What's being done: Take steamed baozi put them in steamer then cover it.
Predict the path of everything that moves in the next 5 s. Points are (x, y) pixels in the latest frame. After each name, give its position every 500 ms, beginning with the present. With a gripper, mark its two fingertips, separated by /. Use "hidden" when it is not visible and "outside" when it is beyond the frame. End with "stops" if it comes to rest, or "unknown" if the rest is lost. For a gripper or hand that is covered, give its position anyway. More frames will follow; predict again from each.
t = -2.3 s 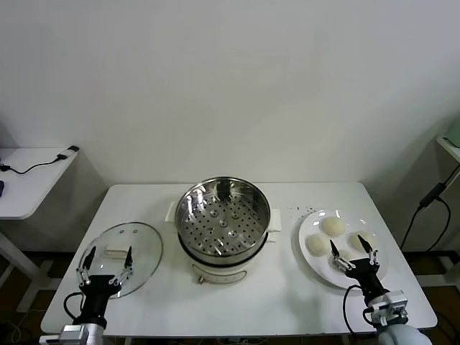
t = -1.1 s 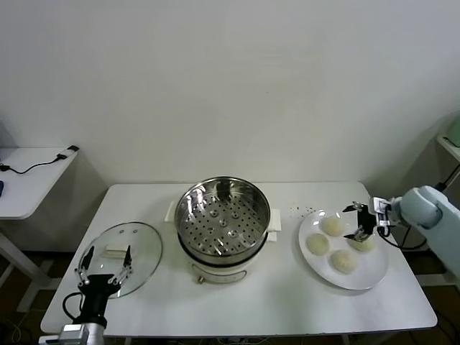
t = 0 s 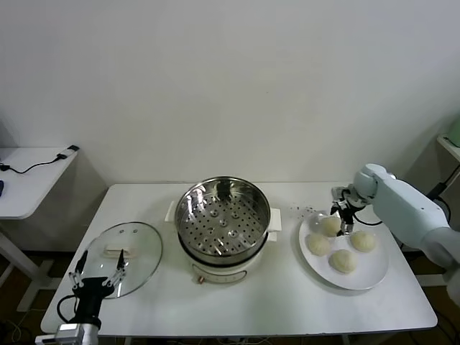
white baozi: (332, 226) (330, 225) (324, 206) (275, 180) (234, 172) (226, 200) (224, 205) stops
robot's left gripper: (86, 252)/(121, 250) (85, 254)/(120, 252) (87, 256)/(122, 255) (87, 258)/(123, 257) (90, 258)/(125, 258) (86, 260)/(122, 259) (84, 261)/(121, 259) (85, 263)/(121, 261) (86, 263)/(122, 261) (81, 267)/(118, 265) (80, 271)/(117, 268)
robot's right gripper: (334, 216)/(339, 238) (332, 217)/(337, 235) (313, 187)/(323, 204) (254, 155)/(272, 167) (221, 177)/(243, 180) (215, 201)/(236, 201) (211, 204)/(237, 204) (220, 184)/(247, 189) (276, 166)/(290, 190) (317, 209)/(324, 233) (323, 234)/(328, 257)

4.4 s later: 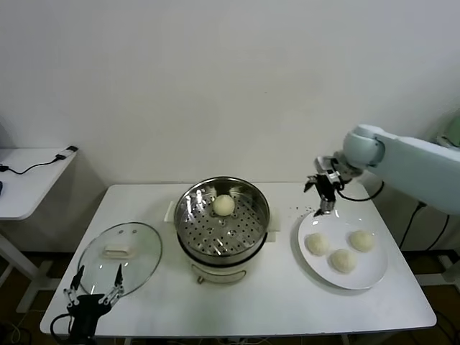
white baozi: (318, 244) (317, 244) (317, 244) (316, 239) (298, 218) (256, 182) (219, 187) (204, 213) (203, 223) stops
robot's left gripper: (83, 267)/(119, 265) (80, 270)/(117, 268) (81, 273)/(118, 271) (81, 275)/(118, 273) (84, 275)/(120, 273) (94, 271)/(130, 270) stops
robot's right gripper: (313, 202)/(320, 226) (323, 232)/(328, 255) (318, 235)/(323, 257) (317, 235)/(321, 254) (308, 193)/(310, 211) (253, 160)/(254, 179) (213, 185)/(215, 205) (203, 212)/(206, 232) (204, 210)/(208, 234) (240, 185)/(246, 209) (305, 201)/(313, 227)

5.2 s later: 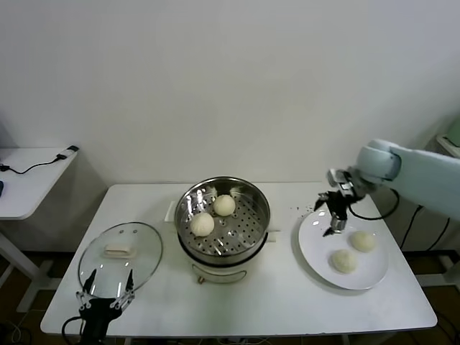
white baozi: (344, 260) (344, 260) (344, 260) (337, 248) (306, 193) (256, 190) (232, 224) (227, 235) (226, 240) stops
robot's left gripper: (95, 270)/(131, 270) (94, 275)/(130, 275) (93, 278)/(129, 277) (93, 279)/(128, 278) (91, 280)/(127, 279) (92, 278)/(128, 278) (88, 274)/(125, 272) (85, 278)/(121, 275) (84, 279)/(121, 277) (88, 278)/(125, 276) (88, 279)/(125, 277)
robot's right gripper: (322, 218)/(330, 243) (341, 245)/(349, 270) (342, 251)/(349, 275) (338, 244)/(346, 264) (297, 180)/(314, 194) (237, 187)/(260, 193) (218, 231)/(242, 230) (210, 246)/(239, 244) (213, 224)/(242, 225) (263, 173)/(281, 194) (334, 194)/(342, 218)

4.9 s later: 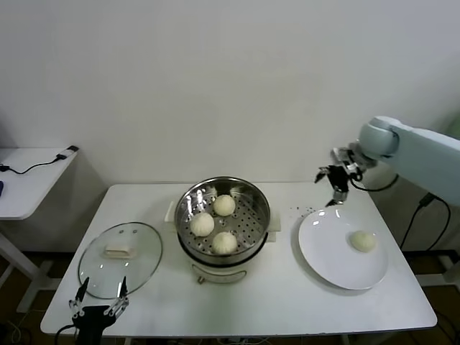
white baozi: (362, 241) (362, 241) (362, 241) (362, 240) (352, 226) (298, 176) (266, 195) (248, 213) (248, 219) stops
robot's left gripper: (88, 278)/(124, 276) (89, 281)/(126, 280) (89, 284)/(125, 283) (88, 285)/(124, 283) (88, 285)/(124, 283) (96, 278)/(132, 278) (99, 277)/(134, 276) (98, 277)/(133, 276) (98, 274)/(134, 273) stops
robot's right gripper: (324, 187)/(332, 211) (359, 217)/(367, 241) (364, 230)/(371, 253) (361, 233)/(367, 253) (349, 216)/(353, 235) (295, 168)/(298, 187) (251, 181)/(255, 200) (250, 206)/(255, 225) (247, 210)/(253, 233) (249, 199)/(255, 222) (255, 177)/(254, 202)

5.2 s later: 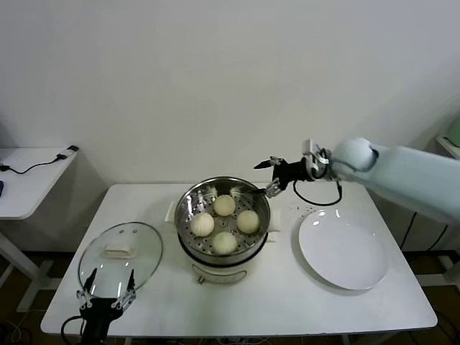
glass lid with white handle: (120, 259) (120, 259) (120, 259) (120, 259) (120, 259) (120, 259) (119, 259) (112, 251) (101, 237) (103, 223) (158, 208)
robot's left gripper: (96, 269)/(132, 270) (92, 262)/(129, 266) (92, 247)/(117, 263) (111, 246)/(118, 263) (114, 237)/(118, 254) (112, 229)/(118, 245) (116, 231)/(120, 241) (118, 234)/(119, 236) (94, 223)/(95, 225) (92, 193)/(93, 194) (152, 178)/(153, 180)
robot's right gripper: (257, 171)/(251, 195) (273, 168)/(257, 187) (317, 187)/(296, 196) (342, 211)/(319, 217) (350, 225)/(326, 230) (350, 232)/(326, 237) (349, 235)/(325, 241) (348, 236)/(324, 242) (351, 234)/(327, 240) (349, 228)/(325, 236) (346, 223)/(322, 230)

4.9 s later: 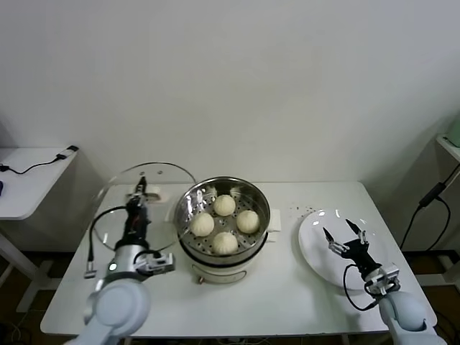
glass lid with white handle: (146, 207) (204, 211) (230, 216) (225, 216) stops
robot's left gripper: (138, 178)/(139, 180) (196, 179)/(197, 181) (226, 184)/(227, 186) (225, 186)/(225, 188) (221, 188)/(222, 190) (220, 188)/(220, 190) (217, 186)/(219, 199) (207, 185)/(214, 207) (151, 199)/(174, 217) (108, 228)/(142, 233) (79, 247)/(115, 245)
robot's right gripper: (346, 223)/(322, 231) (347, 223)/(324, 230) (348, 223)/(325, 231) (348, 224)/(325, 232) (347, 225)/(324, 233) (348, 225)/(325, 233) (348, 225)/(325, 234) (348, 226)/(325, 234) (350, 225)/(326, 232) (350, 226)/(325, 233) (351, 231)/(326, 237)

